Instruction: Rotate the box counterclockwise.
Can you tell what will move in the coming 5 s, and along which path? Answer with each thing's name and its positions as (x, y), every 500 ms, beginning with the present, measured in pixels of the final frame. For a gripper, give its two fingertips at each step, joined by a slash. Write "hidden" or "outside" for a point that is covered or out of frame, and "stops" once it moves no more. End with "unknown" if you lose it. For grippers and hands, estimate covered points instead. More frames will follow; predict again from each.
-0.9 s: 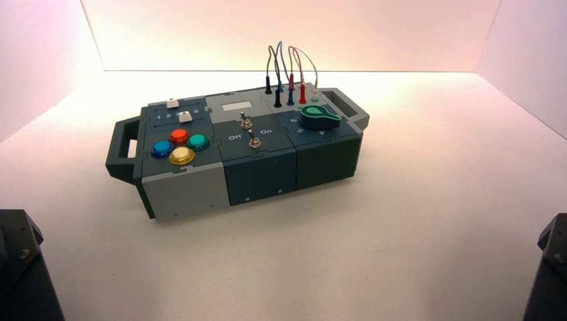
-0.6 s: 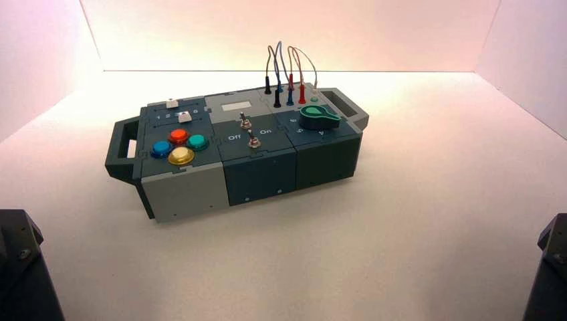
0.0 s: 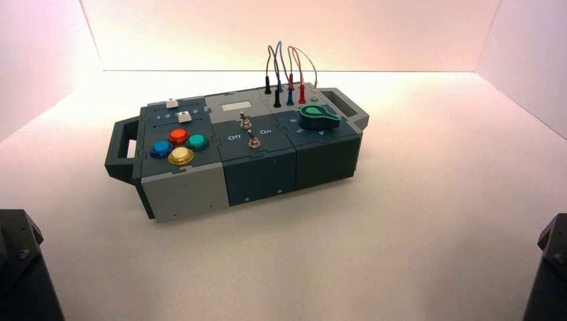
control box with buttons and wires: (241, 146) (241, 146) (241, 146) (241, 146) (241, 146) (245, 145) (255, 143) (276, 140) (299, 137) stops
robot's left gripper: outside outside (61, 80)/(61, 80) (68, 124)/(68, 124) (82, 131)/(82, 131) (96, 148)/(96, 148) (114, 143)/(114, 143) (146, 133)/(146, 133) (172, 136)/(172, 136) (172, 106)/(172, 106) (190, 63)/(190, 63)

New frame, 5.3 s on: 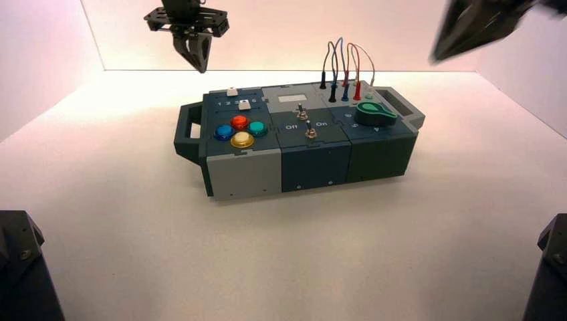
control box with buttons and wires: (299, 137) (299, 137) (299, 137) (296, 136) (290, 135) (281, 134) (273, 133) (273, 133) (280, 132) stops
robot's left gripper: (200, 69)/(200, 69) (237, 75)/(237, 75) (237, 79)/(237, 79) (241, 89)/(241, 89) (237, 97)/(237, 97) (227, 102)/(227, 102) (215, 104)/(215, 104) (216, 109)/(216, 109) (224, 112)/(224, 112) (189, 55)/(189, 55) (167, 38)/(167, 38)
robot's right gripper: (460, 44)/(460, 44) (401, 107)/(402, 108) (393, 147)/(393, 147) (386, 157)/(387, 157) (379, 163)/(380, 163) (372, 144)/(373, 144) (360, 130)/(360, 130) (352, 117)/(352, 117) (350, 105)/(350, 105) (365, 60)/(365, 60) (374, 62)/(375, 62)

